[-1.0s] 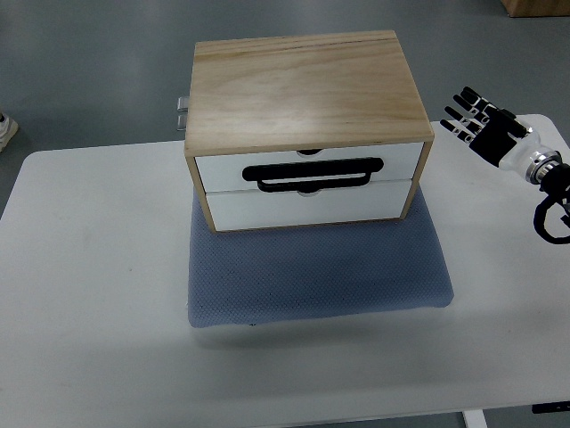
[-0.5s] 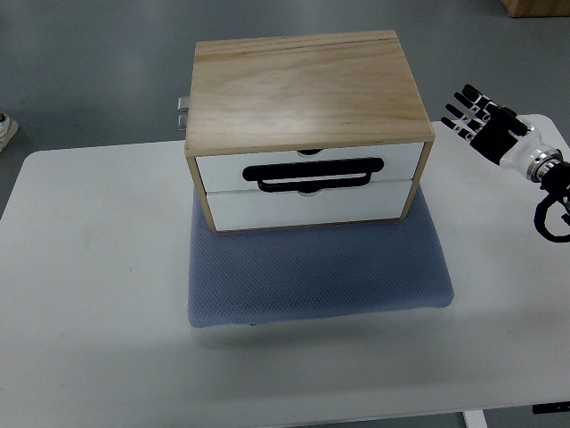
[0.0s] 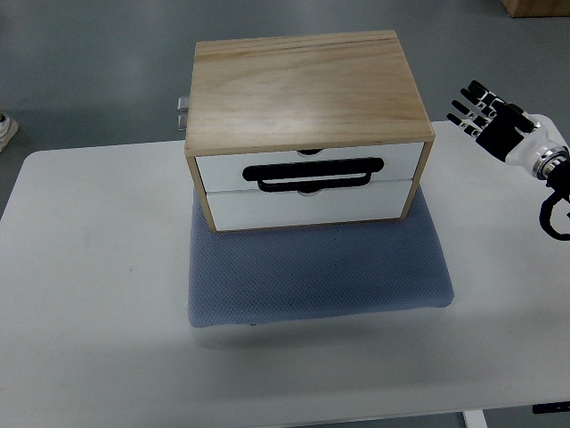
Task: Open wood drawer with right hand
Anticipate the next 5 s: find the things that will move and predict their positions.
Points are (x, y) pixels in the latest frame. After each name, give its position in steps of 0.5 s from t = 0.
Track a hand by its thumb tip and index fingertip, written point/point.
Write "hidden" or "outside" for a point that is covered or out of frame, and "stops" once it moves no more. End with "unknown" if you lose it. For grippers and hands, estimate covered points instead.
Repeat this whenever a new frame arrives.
black and white robot hand: (530, 128)/(473, 82) (528, 130)/(469, 85) (564, 111)/(500, 63) (568, 89)/(551, 25) (518, 96)/(492, 26) (462, 115)/(425, 42) (388, 188)/(330, 114) (358, 216)/(297, 146) (356, 218)/(299, 152) (354, 227)/(297, 163) (351, 237)/(296, 173)

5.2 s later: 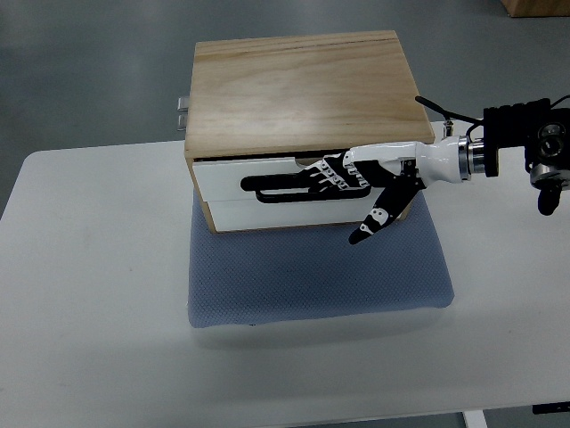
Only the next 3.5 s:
white-fronted wooden drawer with black handle: (309, 174) (313, 187) (316, 196) stops
black and white robot hand: (350, 241)/(296, 177) (363, 269)/(299, 202) (377, 284)/(304, 214) (398, 256)/(323, 179) (446, 135)/(400, 82) (501, 51)/(467, 28) (511, 120)/(447, 80) (499, 135)/(437, 97)

